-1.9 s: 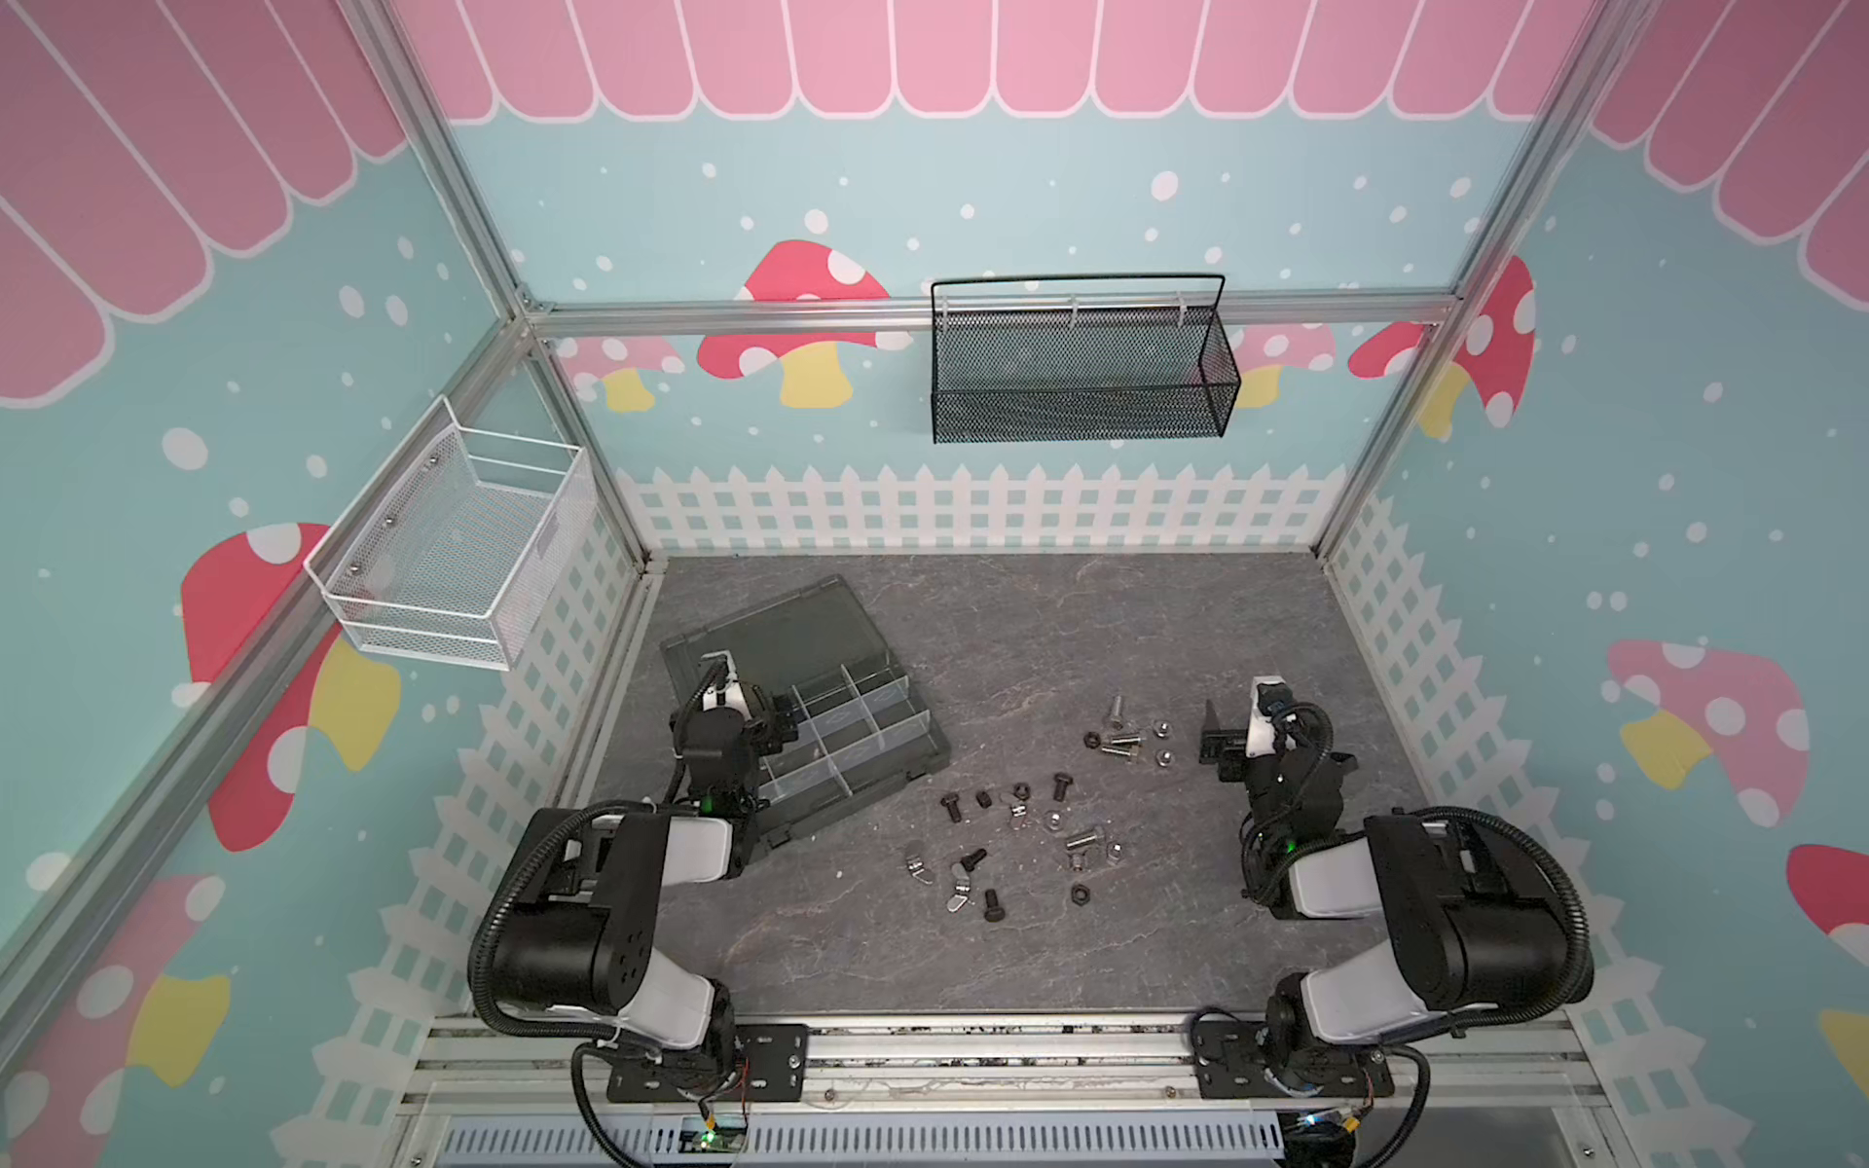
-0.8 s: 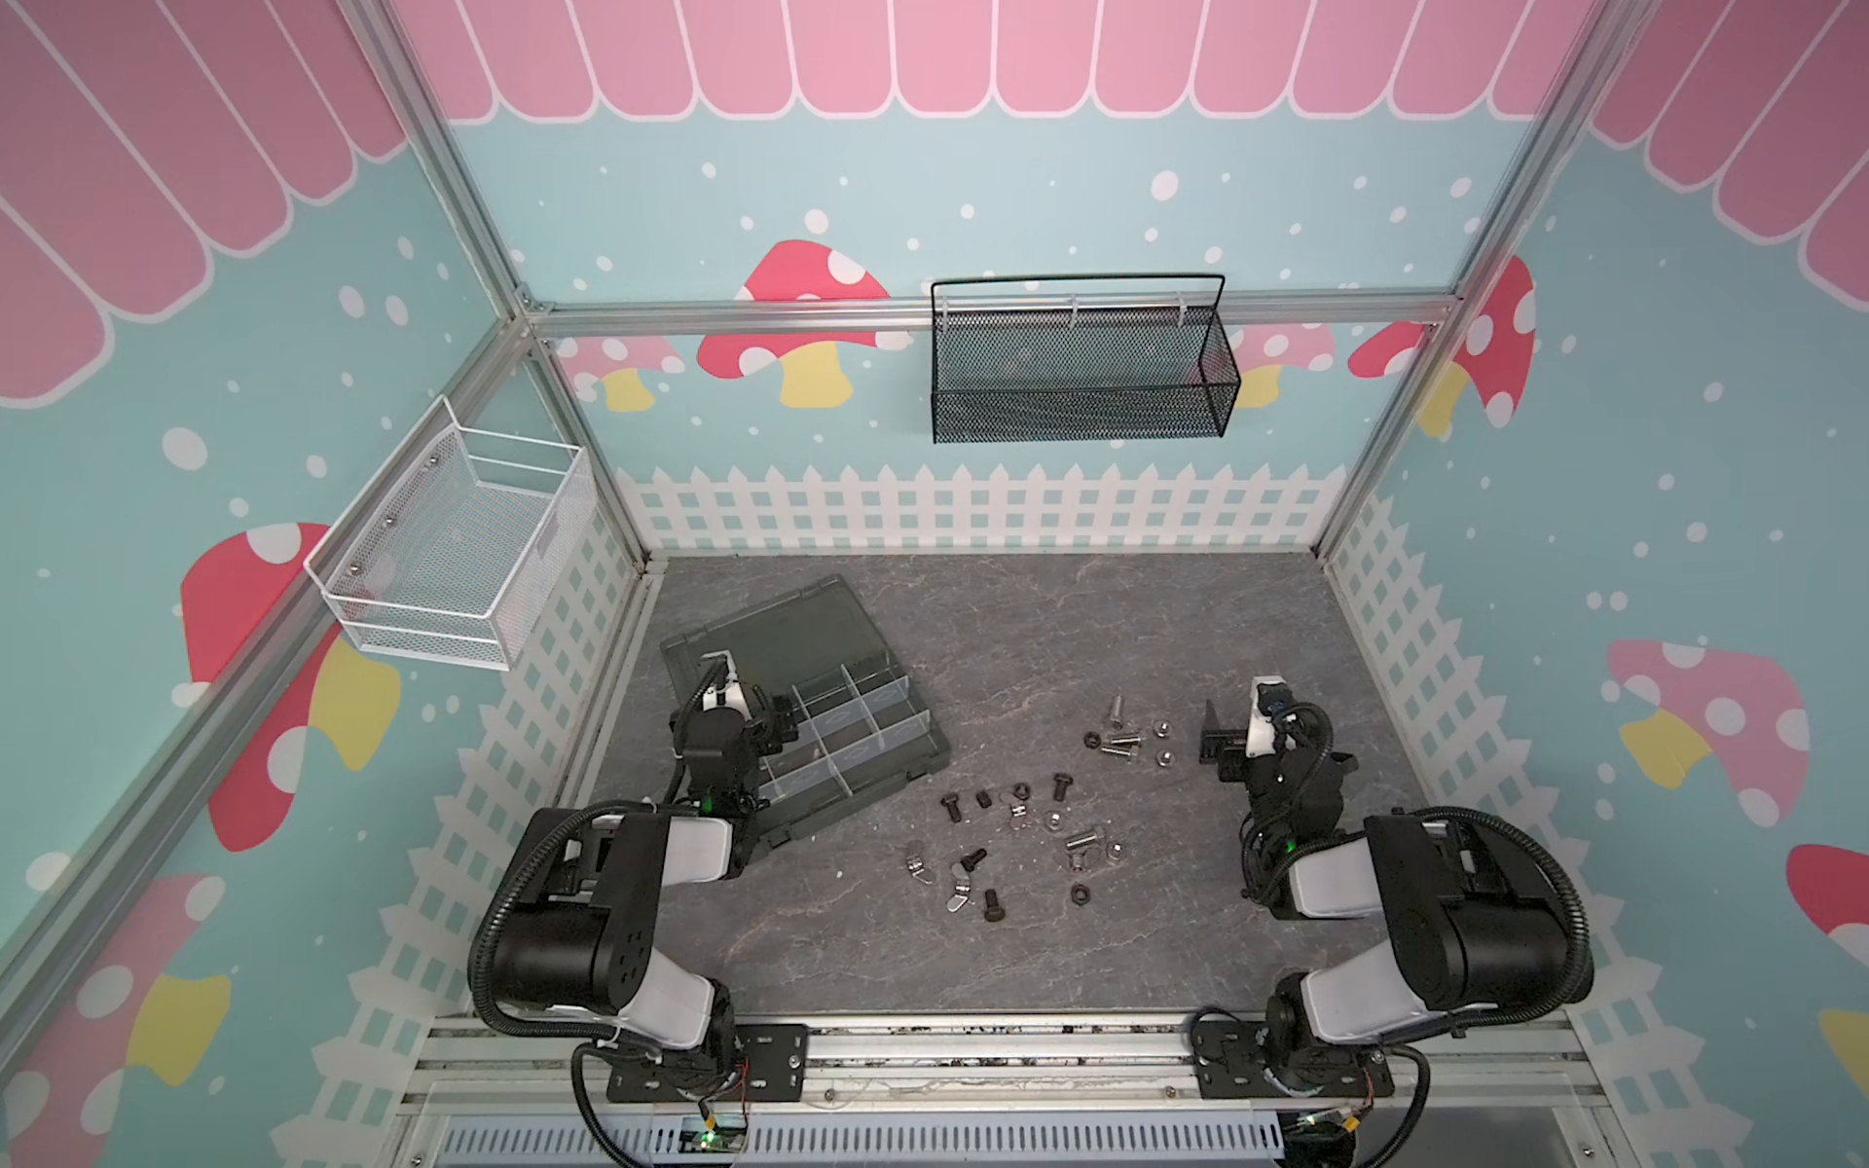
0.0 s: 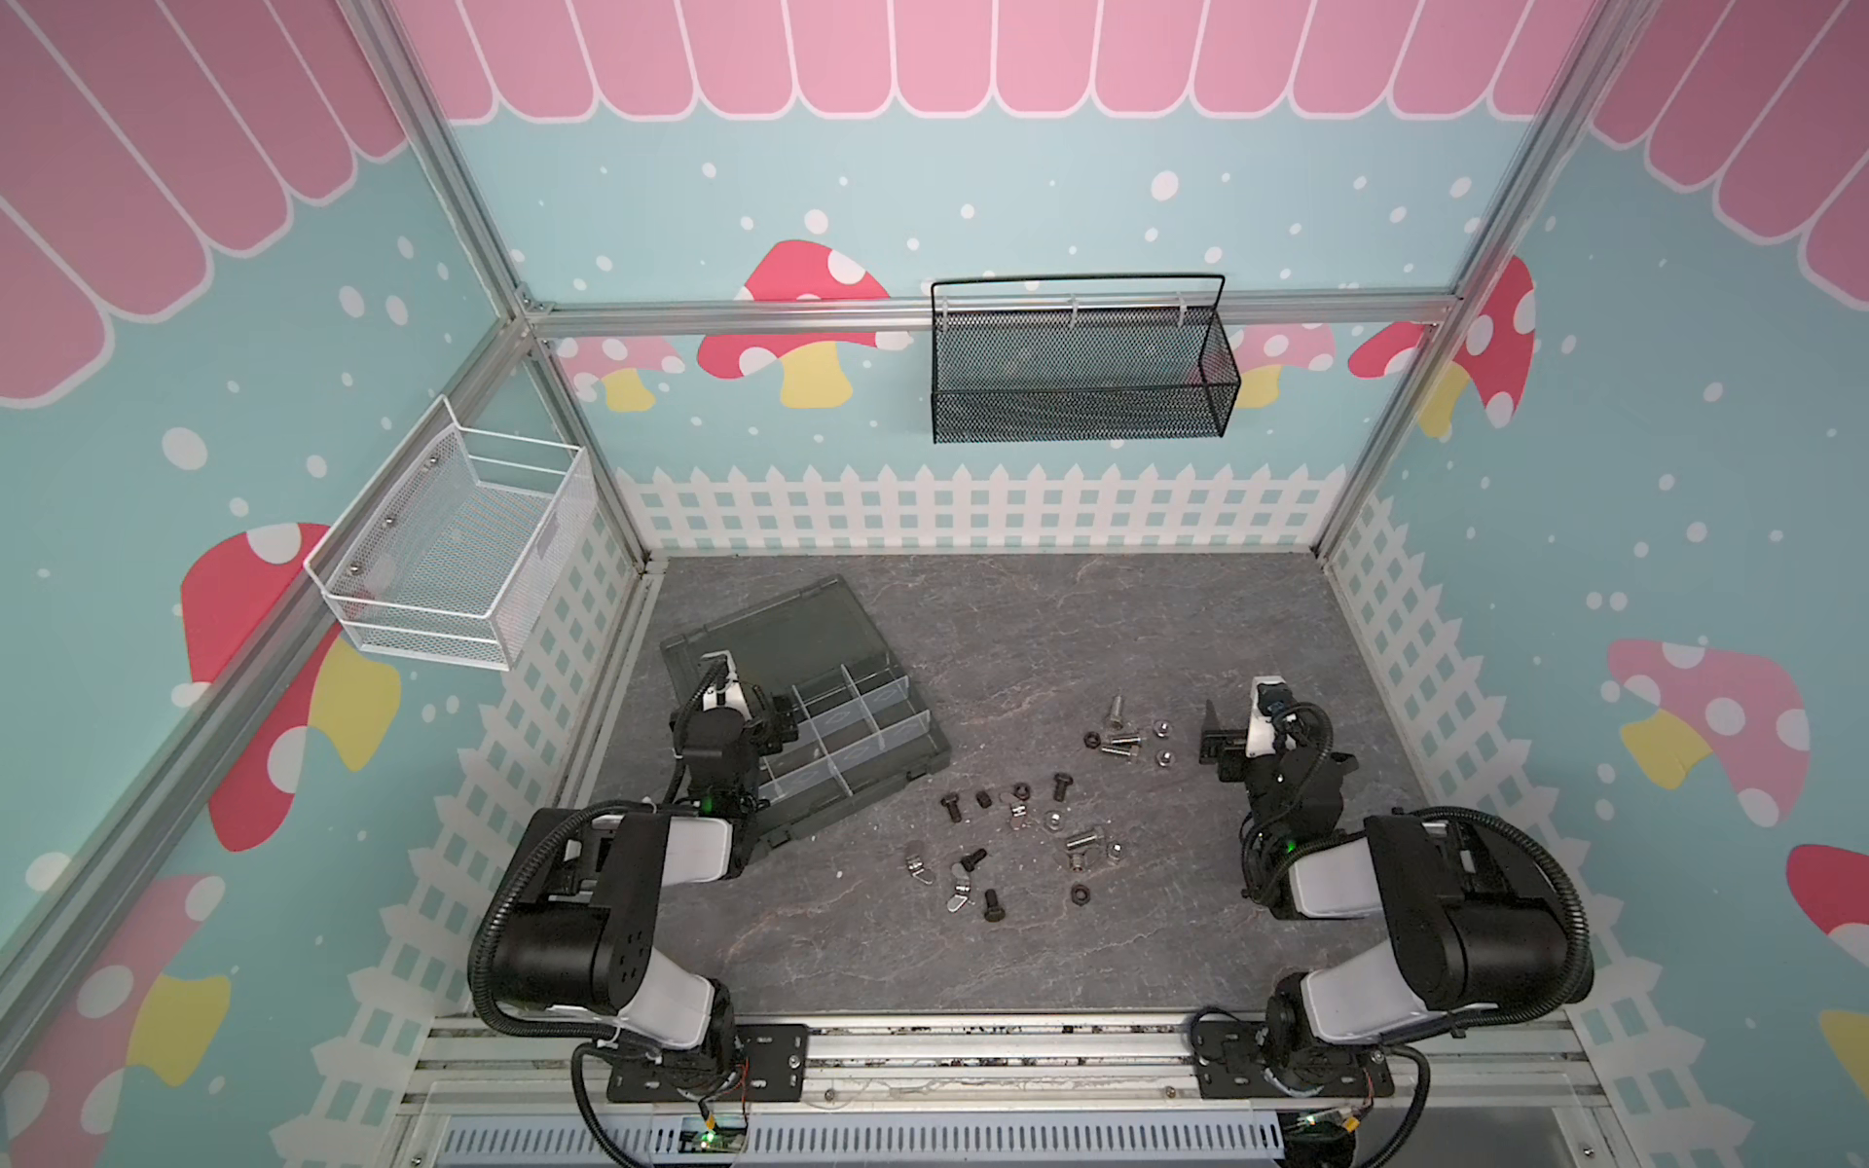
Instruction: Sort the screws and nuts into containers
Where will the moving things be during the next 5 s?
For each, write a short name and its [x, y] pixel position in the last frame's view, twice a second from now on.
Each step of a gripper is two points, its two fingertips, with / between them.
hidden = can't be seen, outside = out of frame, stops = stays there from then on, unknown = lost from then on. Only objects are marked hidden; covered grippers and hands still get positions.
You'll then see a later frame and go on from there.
left gripper: [727, 695]/[789, 695] [710, 689]/[774, 689] [748, 710]/[815, 712] [824, 768]/[872, 778] [901, 826]/[929, 844] [932, 852]/[951, 871] [932, 855]/[949, 873] [934, 858]/[943, 870] [926, 850]/[934, 861] [878, 800]/[889, 809] [850, 781]/[861, 788]
right gripper: [1209, 707]/[1262, 707] [1221, 695]/[1273, 695] [1247, 680]/[1300, 686] [1240, 679]/[1292, 686] [1232, 678]/[1285, 686] [1228, 677]/[1280, 686] stops

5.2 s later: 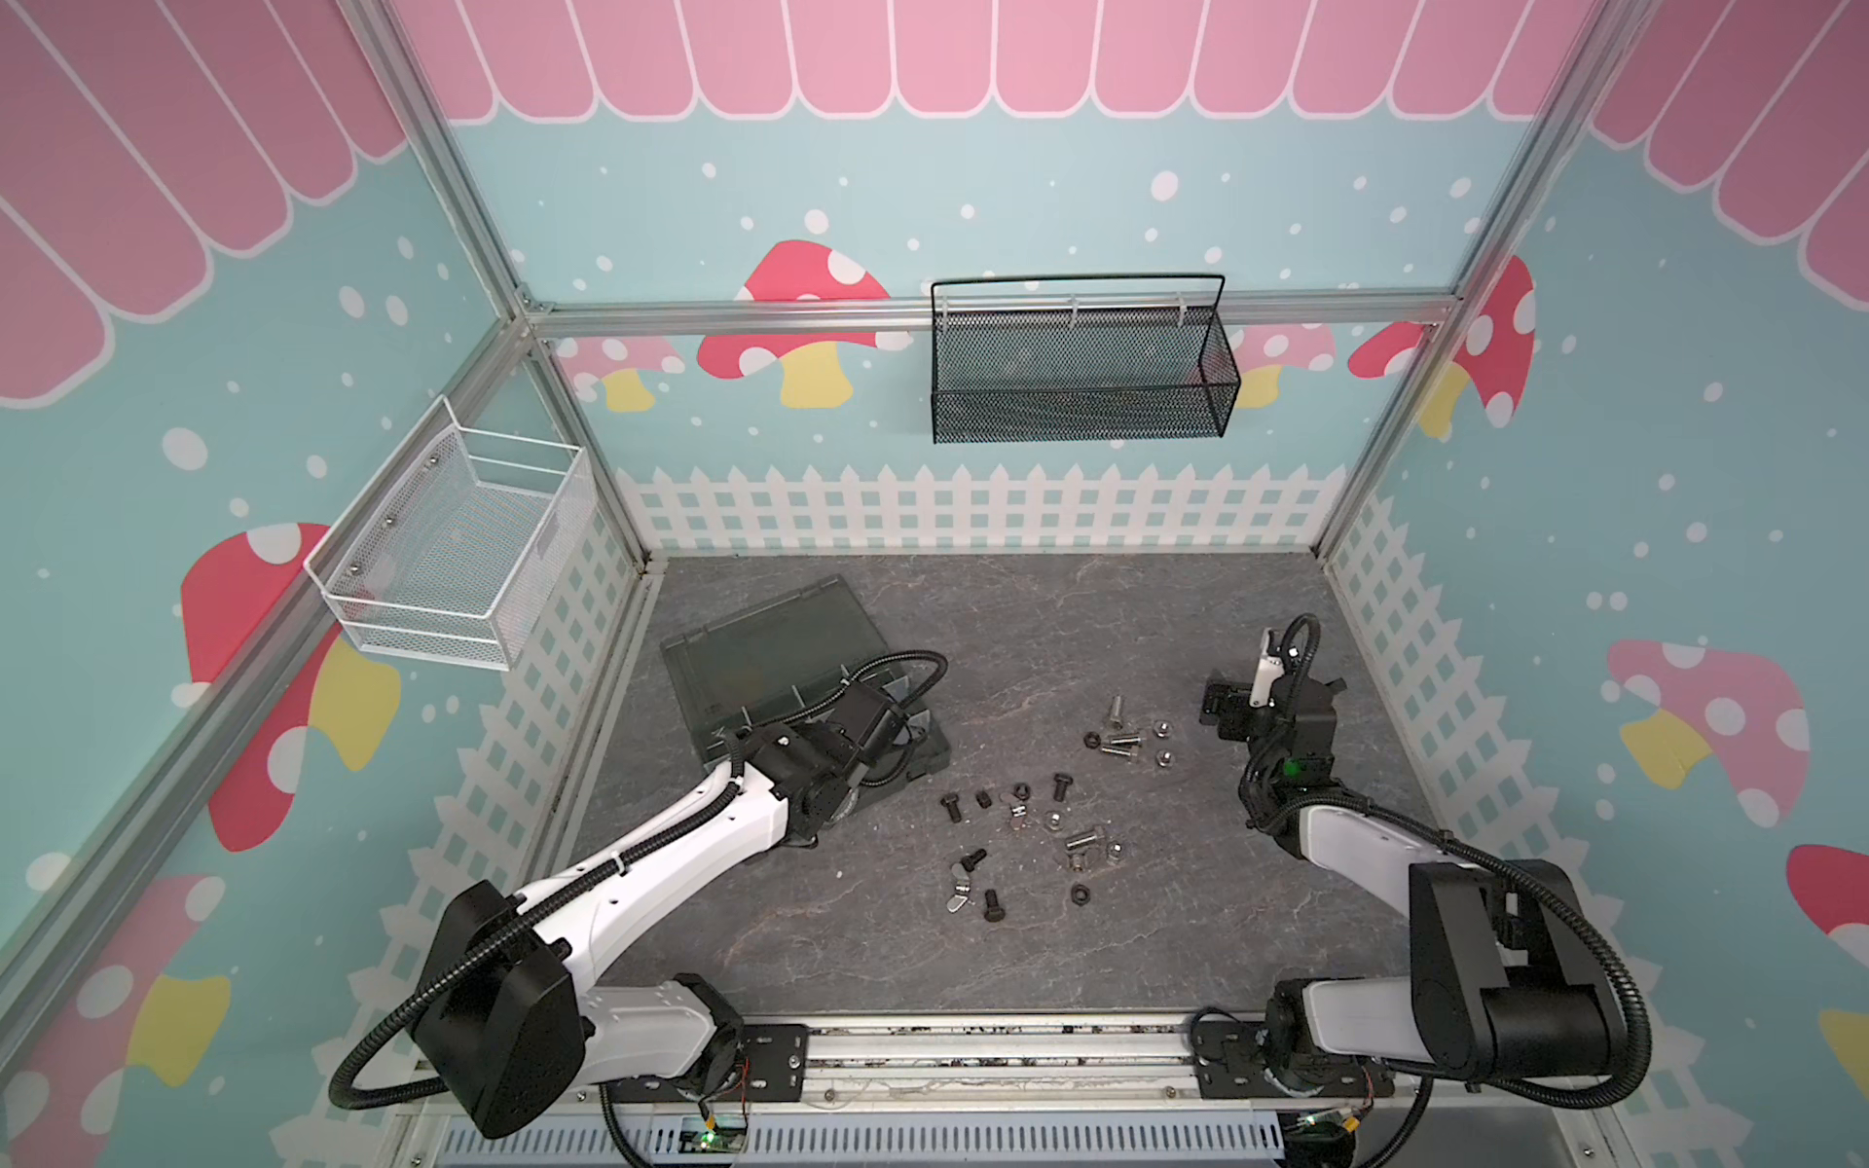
left gripper: [844, 783]/[856, 788] [849, 778]/[860, 784] [857, 763]/[872, 771] [866, 745]/[885, 756] [865, 737]/[888, 751] [913, 832]/[937, 846] [947, 886]/[972, 901] [958, 898]/[981, 911] [967, 904]/[983, 914] [964, 905]/[976, 914] [956, 905]/[967, 914]

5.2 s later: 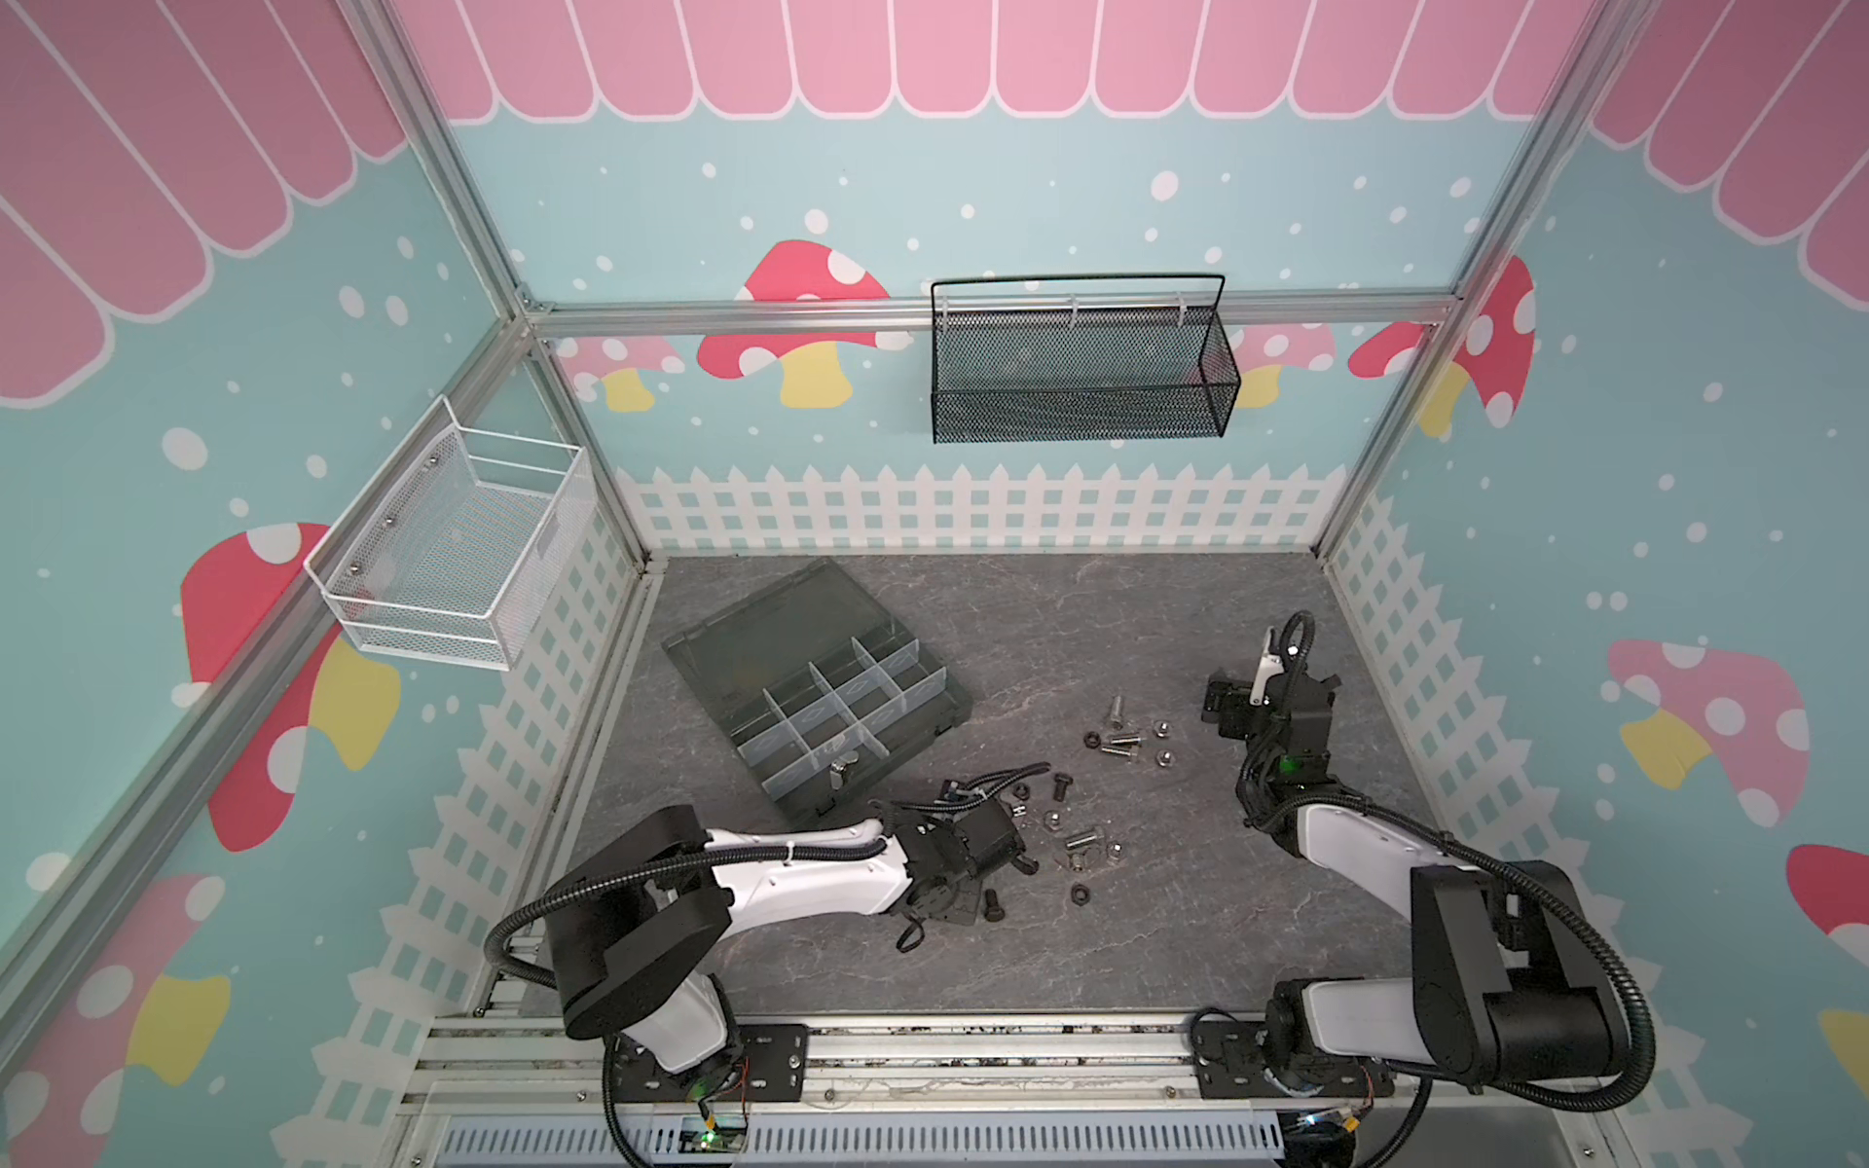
left gripper: [952, 905]/[964, 914] [873, 832]/[885, 838] [850, 804]/[861, 804] [826, 777]/[838, 771] [835, 780]/[850, 774] [838, 774]/[856, 759] [831, 776]/[848, 759] [825, 778]/[840, 759] [821, 780]/[835, 759] stops
right gripper: [1215, 675]/[1265, 680] [1206, 672]/[1253, 677] [1180, 696]/[1218, 696] [1154, 721]/[1183, 715] [1124, 765]/[1148, 756] [1101, 803]/[1118, 788] [1064, 811]/[1081, 797] [1027, 819]/[1044, 806] [1003, 821]/[1018, 812] stops

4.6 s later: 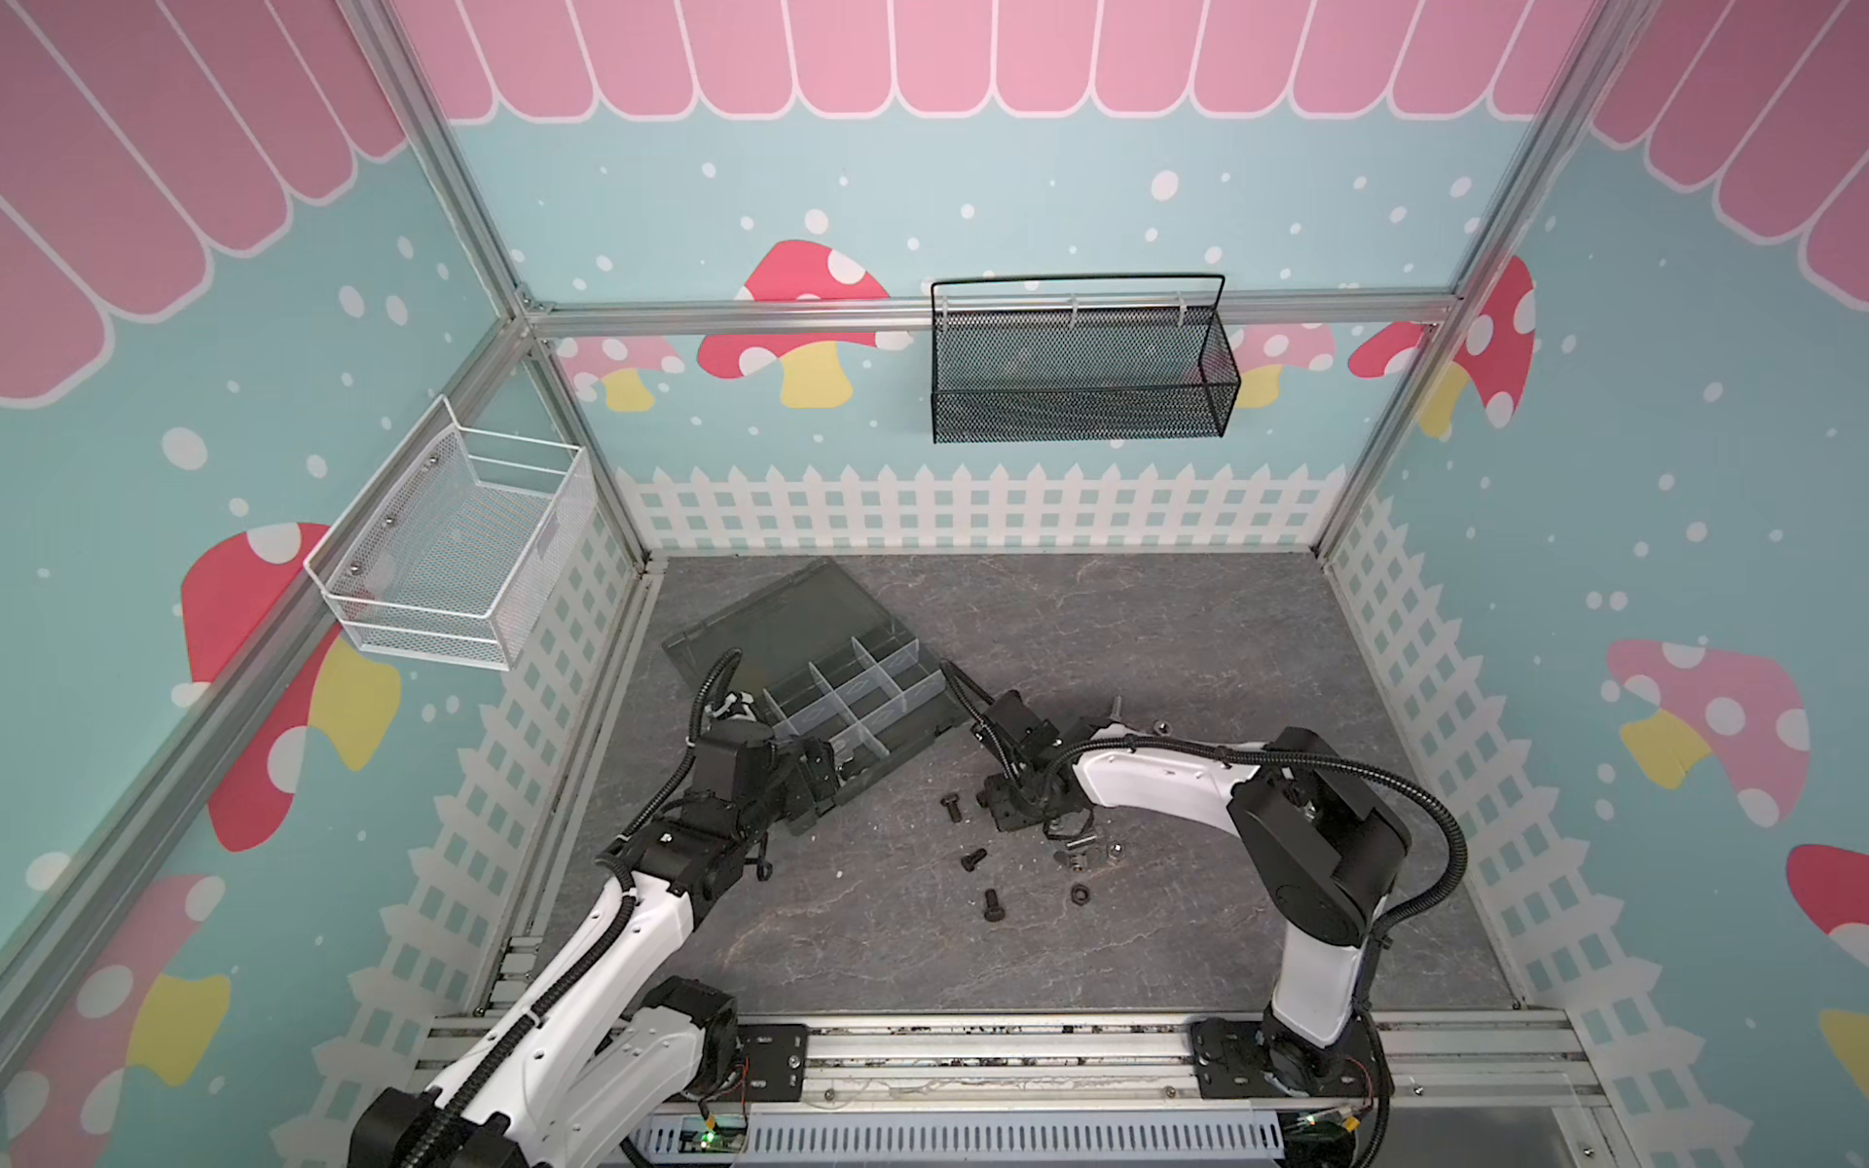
left gripper: [818, 777]/[832, 756] [809, 780]/[823, 756] [800, 783]/[815, 759] [780, 788]/[791, 765] stops
right gripper: [1002, 821]/[1013, 812] [1002, 821]/[1010, 812] [955, 780]/[964, 771] [864, 771]/[873, 762] [847, 774]/[859, 765] [858, 770]/[871, 760] [917, 768]/[933, 757] [1046, 797]/[1063, 785] [1078, 858]/[1095, 847] [1069, 867]/[1086, 856] [1043, 864]/[1061, 854]

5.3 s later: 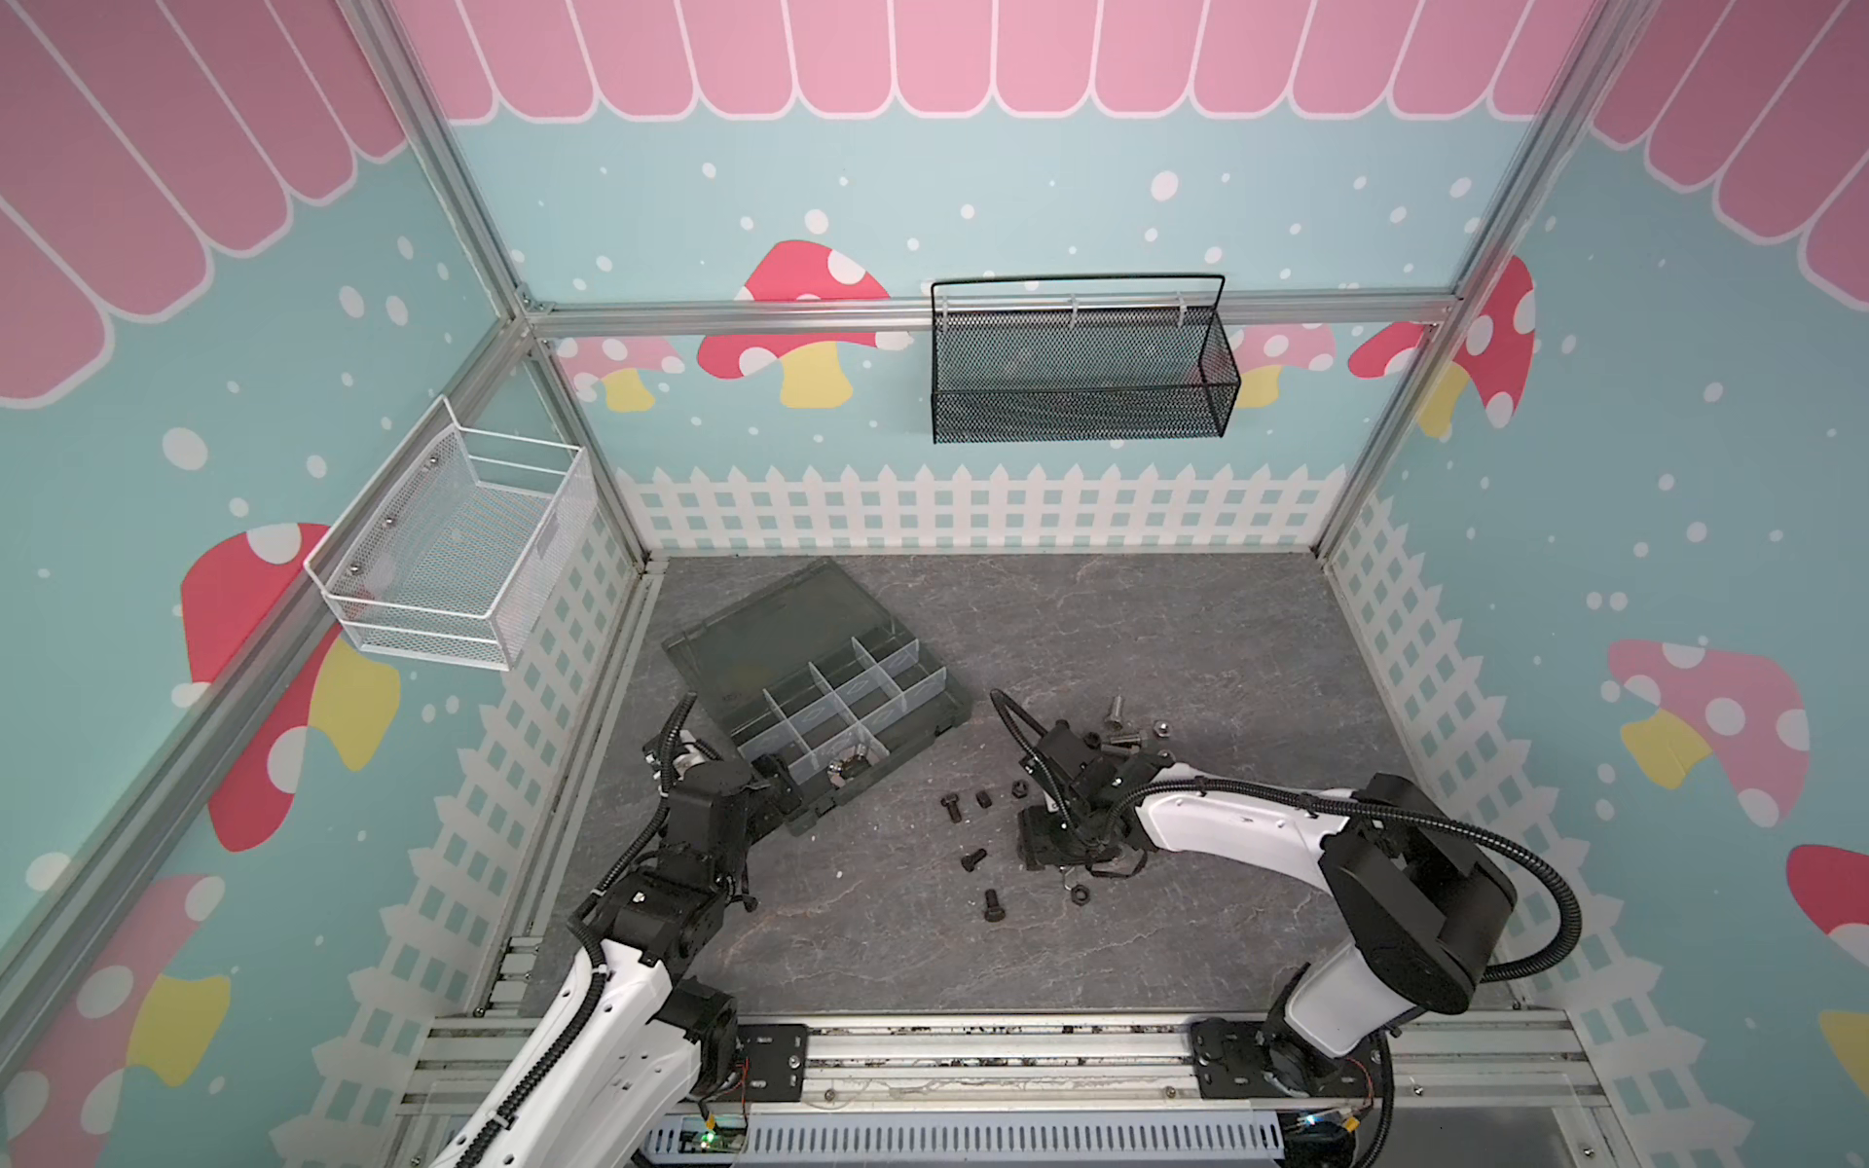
right gripper: [1028, 861]/[1046, 853] [1041, 873]/[1056, 864] [1038, 884]/[1051, 875] [1042, 881]/[1051, 872] [1025, 862]/[1034, 854] [920, 798]/[929, 789] [842, 780]/[851, 771] [820, 790]/[832, 779] [856, 772]/[872, 760] [936, 753]/[954, 742] [1056, 811]/[1075, 802]

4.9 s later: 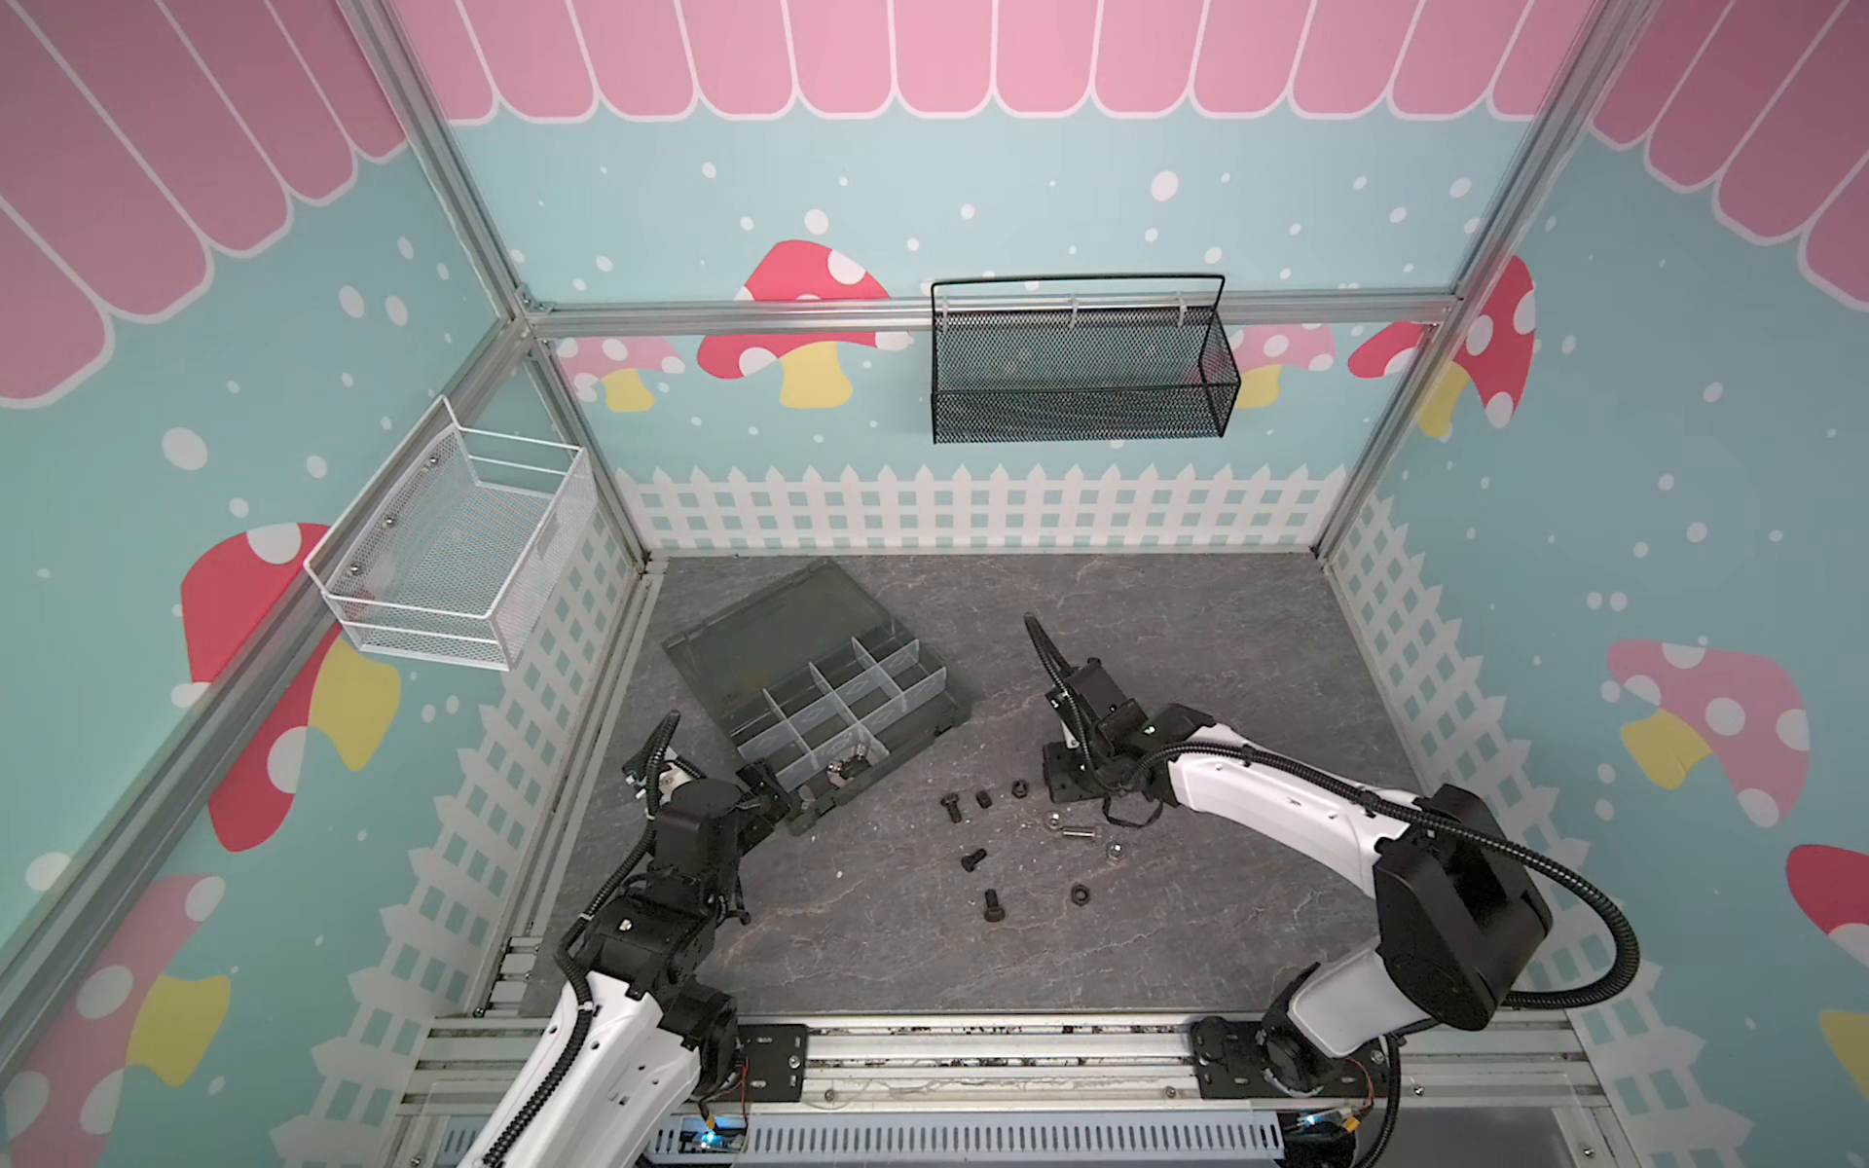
right gripper: [1048, 797]/[1066, 788] [1068, 837]/[1089, 828] [1073, 848]/[1094, 839] [1079, 845]/[1097, 836] [1081, 850]/[1095, 841] [1080, 838]/[1091, 829] [1045, 795]/[1057, 787] [971, 743]/[983, 734] [940, 730]/[952, 721] stops

